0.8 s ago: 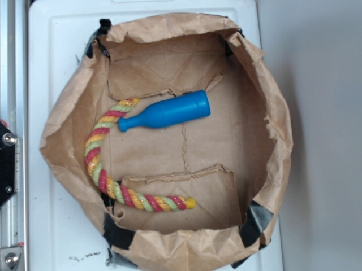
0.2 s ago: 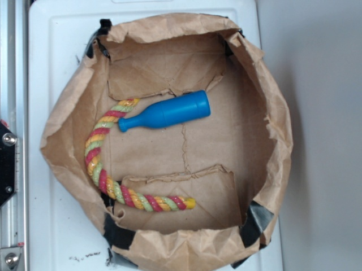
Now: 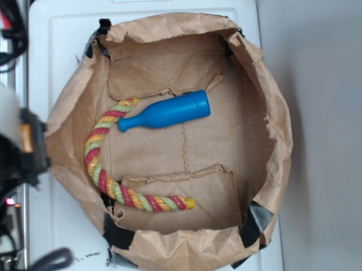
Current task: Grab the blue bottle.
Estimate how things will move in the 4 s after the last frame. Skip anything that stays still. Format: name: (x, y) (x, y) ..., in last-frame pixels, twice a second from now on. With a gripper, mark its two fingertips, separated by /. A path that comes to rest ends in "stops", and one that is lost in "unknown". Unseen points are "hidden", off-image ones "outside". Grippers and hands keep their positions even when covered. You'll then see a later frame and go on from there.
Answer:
blue plastic bottle: (170, 111) hidden (170, 111) (170, 111) (170, 111) (172, 119) (172, 125) (161, 129) (160, 137)
black robot gripper: outside (146, 178)/(146, 85) (152, 168)/(152, 83) (155, 164)/(155, 82) (162, 161)/(162, 86) (177, 154)/(177, 95) (188, 136)/(182, 108) (178, 139)/(169, 110) (178, 147)/(167, 115)

